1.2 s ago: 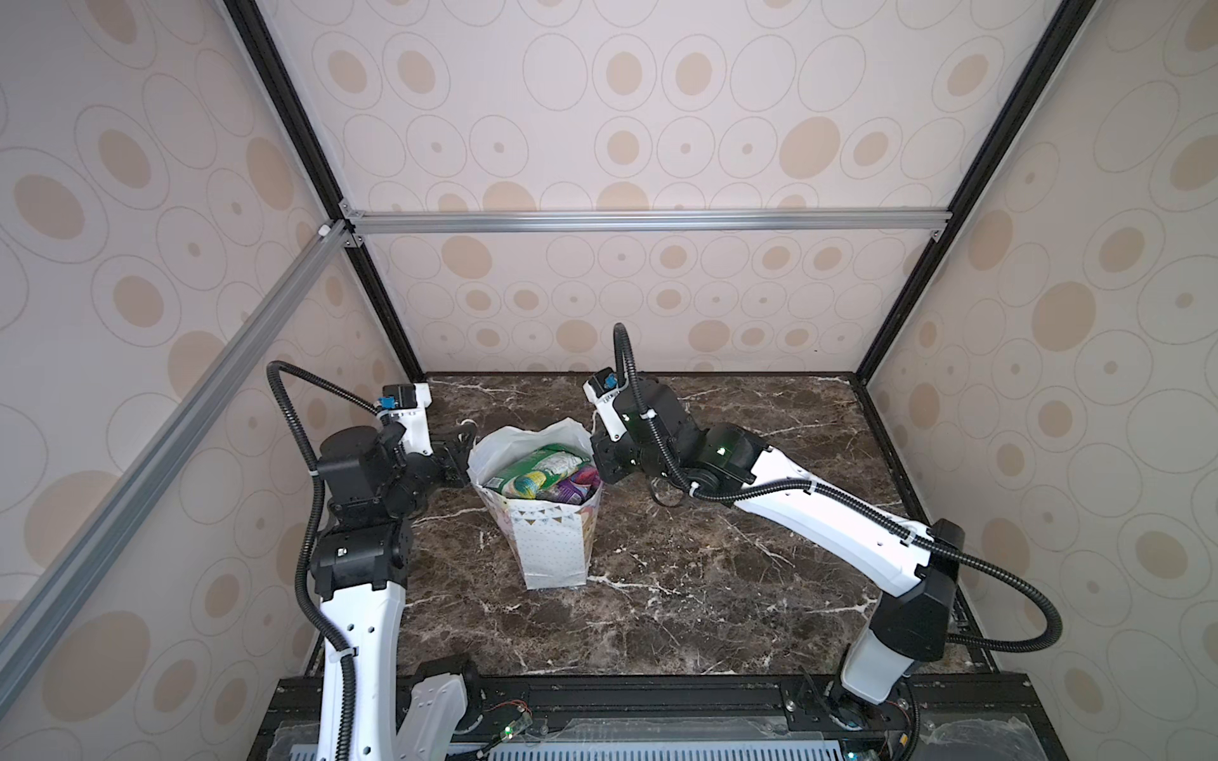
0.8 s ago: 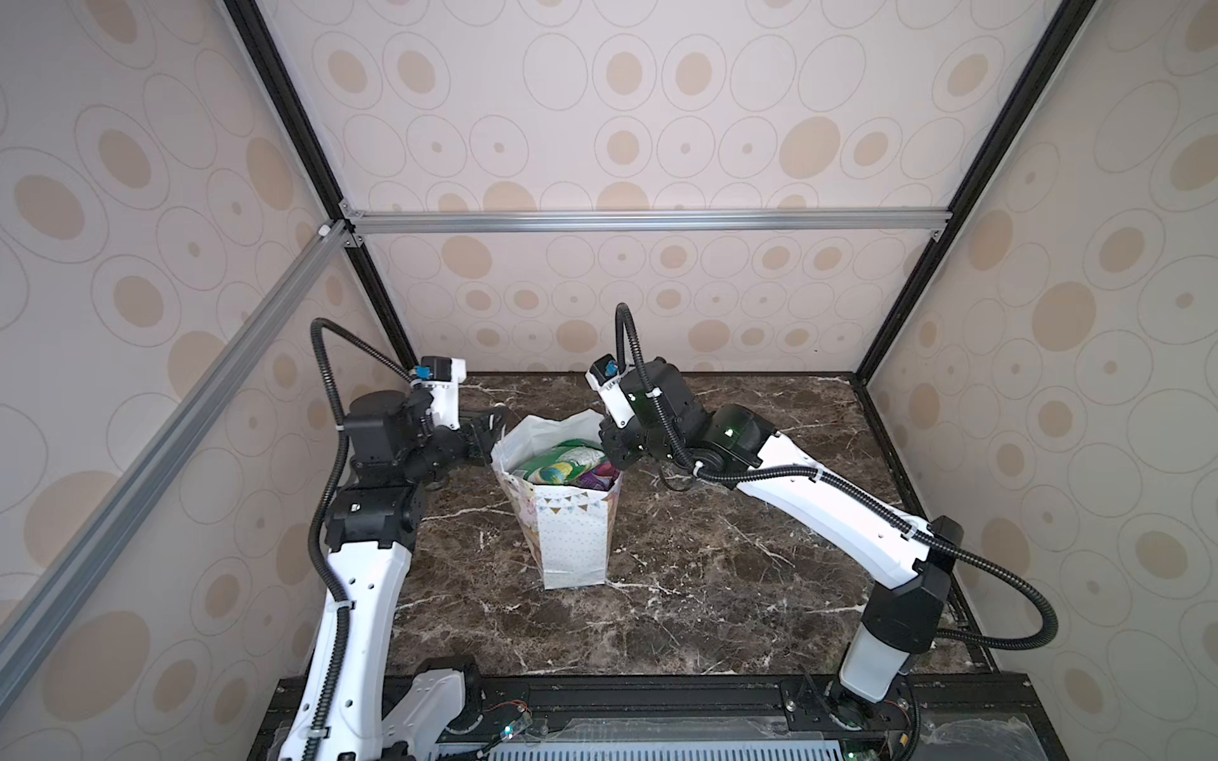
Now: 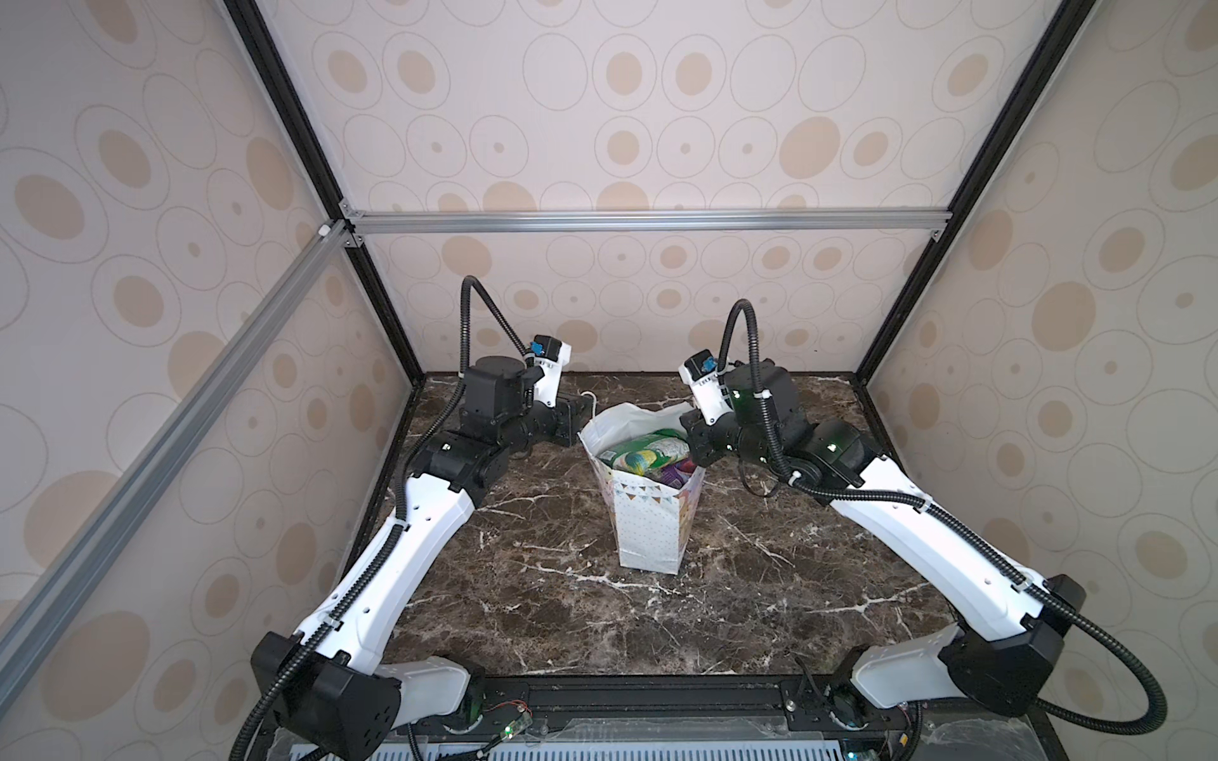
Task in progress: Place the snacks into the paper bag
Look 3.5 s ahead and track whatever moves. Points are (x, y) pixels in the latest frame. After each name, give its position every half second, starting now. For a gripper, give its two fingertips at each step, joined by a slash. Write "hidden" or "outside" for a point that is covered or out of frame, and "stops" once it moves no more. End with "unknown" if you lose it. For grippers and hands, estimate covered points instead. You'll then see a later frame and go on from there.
robot's left gripper: (588, 401)/(588, 401) (579, 396)/(582, 397) (529, 383)/(560, 383) (433, 425)/(493, 408) (405, 523)/(454, 497) (448, 489)/(496, 479) stops
robot's right gripper: (681, 418)/(681, 418) (680, 412)/(698, 403) (699, 412)/(727, 399) (761, 424)/(805, 416) (810, 502)/(862, 511) (786, 478)/(835, 482) stops

